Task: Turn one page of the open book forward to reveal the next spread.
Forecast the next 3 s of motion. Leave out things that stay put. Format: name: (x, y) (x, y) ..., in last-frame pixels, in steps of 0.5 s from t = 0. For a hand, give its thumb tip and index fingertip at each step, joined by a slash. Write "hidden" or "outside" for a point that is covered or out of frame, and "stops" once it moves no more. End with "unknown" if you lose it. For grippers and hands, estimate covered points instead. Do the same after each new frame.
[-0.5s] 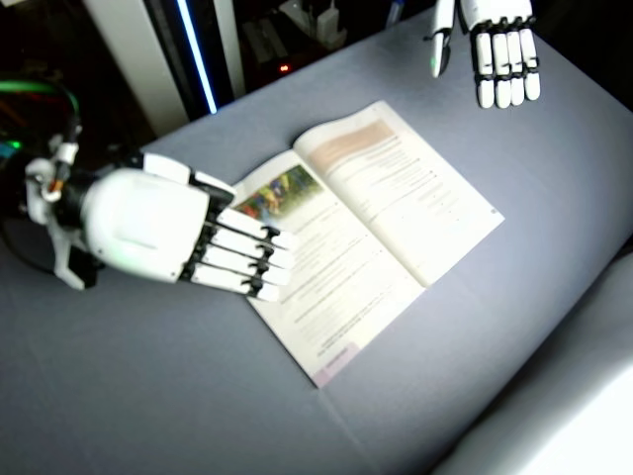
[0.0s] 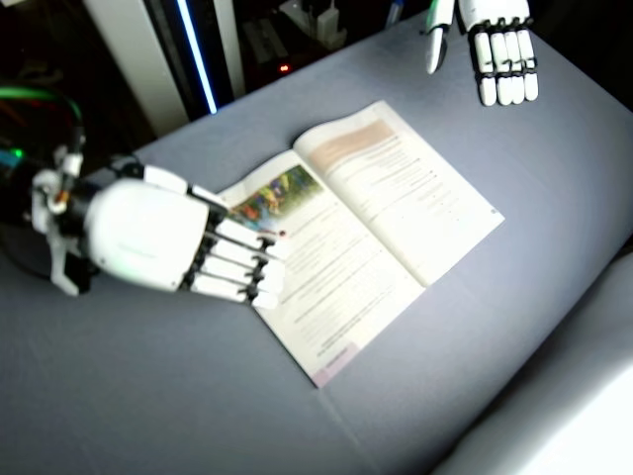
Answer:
printed book page: (306, 261) (325, 239) (344, 218) (363, 196) (398, 194) (393, 188) (390, 196)
left white robot hand: (228, 207)/(289, 248) (264, 182)/(316, 217) (299, 157)/(344, 186) (334, 133)/(372, 154) (364, 93)/(390, 87) outside (388, 12)/(419, 2)
right white robot hand: (431, 71)/(489, 104) (431, 69)/(492, 102) (430, 66)/(495, 101) (429, 63)/(497, 99) (449, 55)/(528, 86) (447, 59)/(523, 92) (442, 60)/(518, 96)

